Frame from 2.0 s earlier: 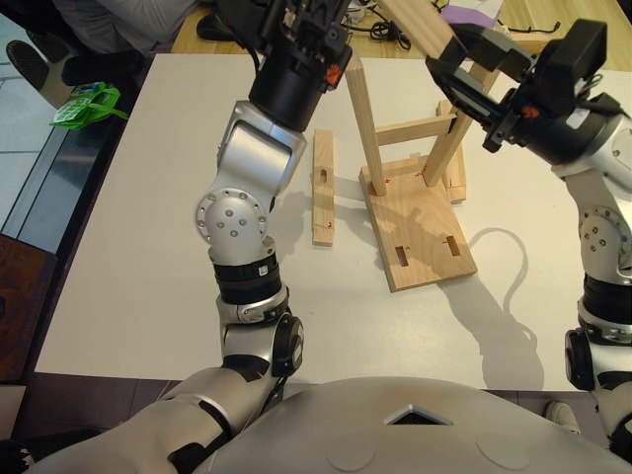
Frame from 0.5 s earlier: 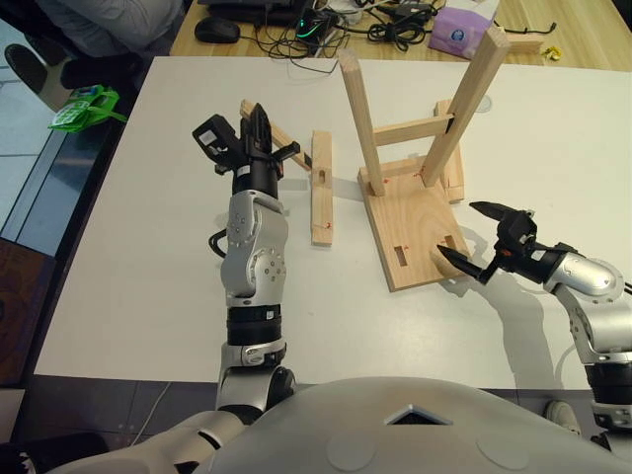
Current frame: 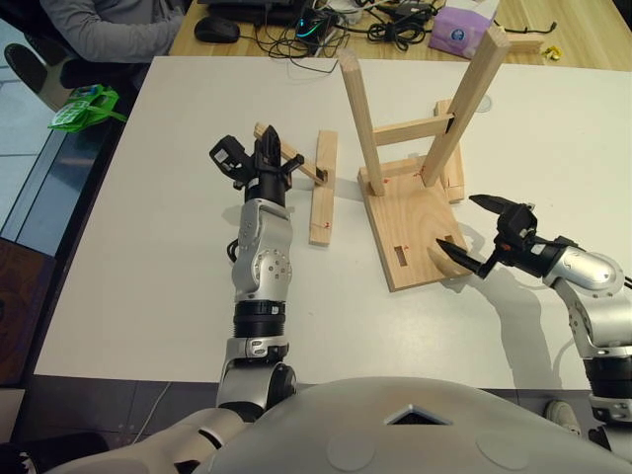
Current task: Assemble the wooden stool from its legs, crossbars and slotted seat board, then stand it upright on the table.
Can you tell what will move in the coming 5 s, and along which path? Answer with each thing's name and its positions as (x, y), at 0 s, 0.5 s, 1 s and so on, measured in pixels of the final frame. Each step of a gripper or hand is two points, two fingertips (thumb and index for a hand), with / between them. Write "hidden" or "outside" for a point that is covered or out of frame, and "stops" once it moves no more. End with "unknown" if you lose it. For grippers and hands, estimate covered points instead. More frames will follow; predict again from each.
short wooden crossbar: (290, 155) (296, 149) (302, 146) (307, 142) (314, 148) (309, 155) (288, 160) (277, 164) (279, 164) (286, 158) (284, 154)
slotted wooden stool leg: (323, 188) (323, 188) (323, 188) (323, 188) (321, 190) (314, 192) (298, 194) (288, 195) (288, 195) (292, 188) (290, 186)
left gripper: (263, 133)/(271, 125) (271, 126)/(278, 118) (282, 120)/(291, 114) (293, 114)/(303, 110) (306, 121)/(316, 119) (306, 139)/(317, 139) (285, 167)/(299, 169) (255, 141)/(284, 146) outside (247, 65)/(285, 62) outside
right gripper: (436, 238)/(469, 198) (431, 240)/(463, 199) (430, 239)/(463, 198) (430, 238)/(462, 197) (430, 237)/(462, 196) (431, 237)/(463, 196) (431, 236)/(464, 196) (430, 235)/(465, 196) (427, 235)/(461, 196) stops
human hand on the left: outside outside outside outside outside (138, 64)/(137, 79) (121, 63)/(114, 75) outside outside outside outside

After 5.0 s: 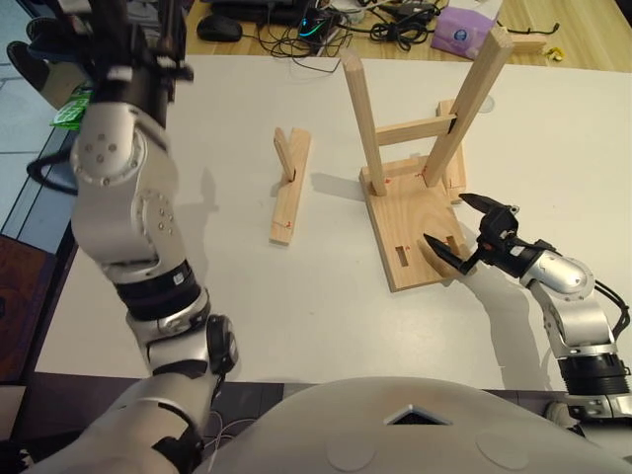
short wooden crossbar: (284, 154) (287, 155) (290, 156) (304, 154) (301, 128) (307, 136) (319, 152) (316, 153) hidden hidden hidden
slotted wooden stool leg: (290, 186) (292, 187) (294, 187) (306, 184) (305, 169) (315, 174) (323, 180) (324, 180) (325, 130) (327, 66) (332, 16)
left gripper: outside outside (275, 219)/(313, 228) (281, 217)/(308, 222) (276, 198)/(303, 199) (285, 205)/(312, 208) (295, 205)/(325, 212) (297, 204)/(324, 208) (299, 142)/(333, 149) (301, 63)/(345, 76) (307, 2)/(359, 21)
right gripper: (424, 233)/(458, 196) (423, 236)/(459, 198) (423, 238)/(459, 201) (427, 231)/(465, 193) (461, 174)/(508, 141) (481, 141)/(535, 111) (468, 147)/(524, 119) (468, 144)/(525, 117) (431, 129)/(484, 96) (384, 111)/(433, 70) (347, 86)/(393, 44)

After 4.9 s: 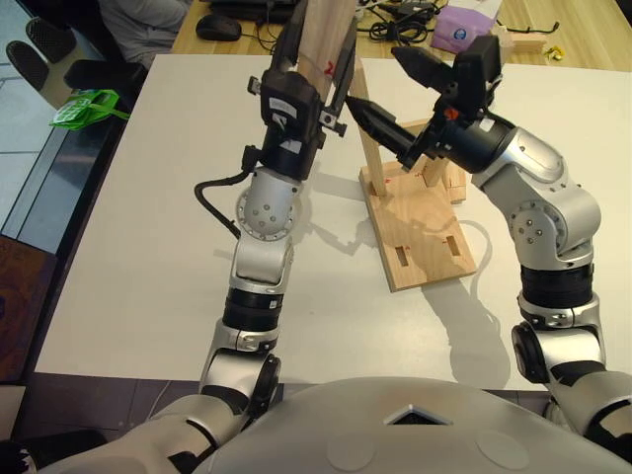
short wooden crossbar: hidden hidden hidden hidden hidden hidden (390, 71) (380, 97) (365, 119) (358, 153) (357, 172)
slotted wooden stool leg: (328, 15) (348, 23) (366, 27) (378, 16) (391, 4) (424, 13) (410, 43) (402, 61) (393, 72) (382, 86) (377, 95)
left gripper: (303, 0)/(355, 18) (321, 9)/(373, 35) (334, 14)/(388, 48) (328, 8)/(392, 41) (322, 1)/(396, 33) (240, 0)/(316, 43) outside outside outside outside (349, 0)/(368, 0)
right gripper: (347, 97)/(392, 49) (350, 43)/(396, 22) (359, 0)/(404, 0) (384, 0)/(425, 0) (410, 0)/(445, 0) (438, 0)/(469, 0) (410, 43)/(436, 22) (396, 78)/(418, 48) (384, 94)/(405, 63) (377, 124)/(396, 90) (369, 139)/(391, 105)

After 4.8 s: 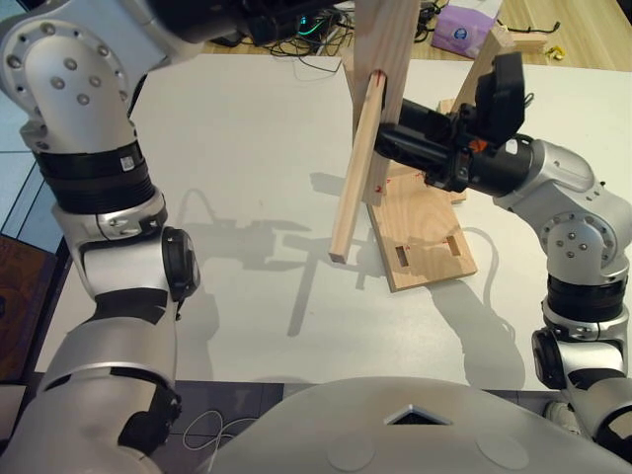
short wooden crossbar: (357, 166) (357, 185) (343, 154) (327, 115) (310, 75) (310, 54) (313, 43) (323, 33) (319, 29) (313, 25) (307, 22)
slotted wooden stool leg: (378, 93) (376, 100) (345, 87) (311, 72) (276, 56) (269, 49) (271, 46) (283, 45) (280, 44) (275, 43) (270, 42)
wooden seat board with two legs and crossbar: (419, 176) (419, 176) (419, 176) (419, 176) (419, 176) (418, 175) (412, 162) (411, 160) (404, 156) (397, 151) (389, 147)
left gripper: (341, 0)/(360, 0) (367, 0)/(384, 0) outside outside outside outside outside outside outside outside outside
right gripper: (375, 136)/(394, 101) (356, 143)/(385, 113) (376, 171)/(399, 144) (402, 202)/(417, 178) (428, 233)/(434, 213) (443, 258)/(446, 251) (401, 229)/(403, 226) (400, 190)/(402, 188) (400, 194)/(401, 191) (398, 203)/(399, 200) (396, 212)/(397, 209)

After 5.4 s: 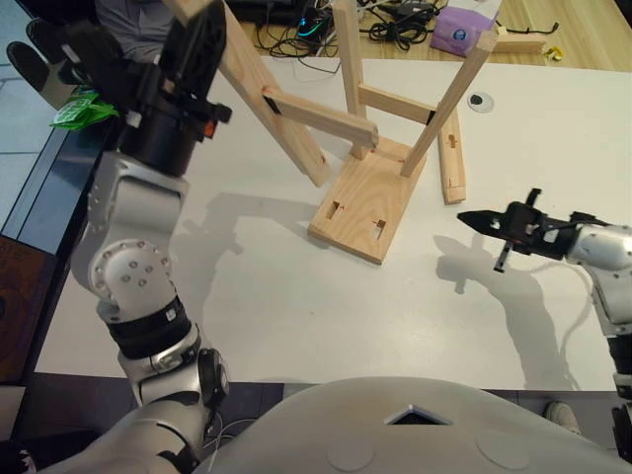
short wooden crossbar: (320, 117) (351, 144) (352, 172) (358, 180) (362, 187) (364, 194) (365, 197) (365, 197) (365, 197) (372, 200) (378, 201)
slotted wooden stool leg: (252, 84) (279, 117) (290, 144) (299, 150) (302, 157) (303, 165) (303, 168) (303, 168) (303, 168) (311, 170) (316, 173)
left gripper: (184, 15)/(219, 0) (230, 69)/(263, 54) (252, 100)/(282, 90) (264, 112)/(295, 102) (266, 87)/(306, 84) (265, 52)/(317, 58) outside (73, 77)/(113, 49) (90, 81)/(123, 50) (215, 151)/(246, 142) (289, 193)/(320, 196)
right gripper: (457, 216)/(458, 214) (474, 247)/(475, 245) (469, 245)/(470, 243) (467, 241)/(468, 239) (467, 241)/(468, 239) (467, 243)/(468, 241) (466, 231)/(468, 228) (462, 195)/(480, 185) (443, 175)/(484, 169) (446, 180)/(485, 179) (453, 182)/(487, 183)

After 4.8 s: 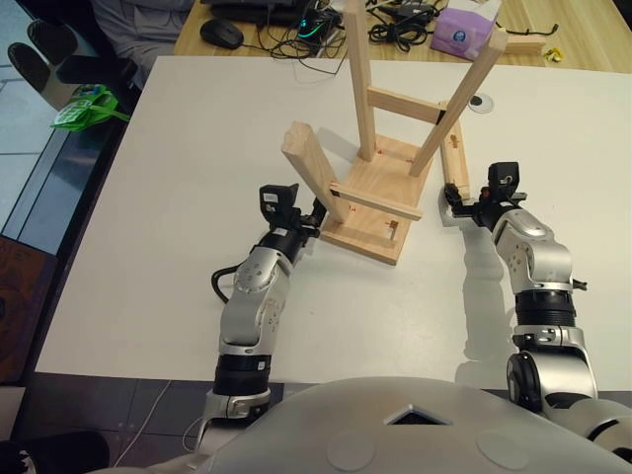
slotted wooden stool leg: (454, 151) (462, 150) (509, 124) (508, 152) (504, 159) (503, 160) (503, 160) (472, 151) (470, 150) (465, 153) (471, 154)
left gripper: (289, 194)/(320, 197) (288, 193)/(319, 196) (0, 49)/(28, 15) outside outside outside outside outside outside outside outside
right gripper: (447, 184)/(486, 185) (461, 181)/(488, 182) (503, 141)/(528, 144) (501, 191)/(523, 194) (482, 202)/(511, 205) (475, 177)/(514, 179) (475, 168)/(517, 171) (427, 168)/(462, 164) (438, 173)/(478, 164) (444, 150)/(474, 155) (460, 157)/(485, 158)

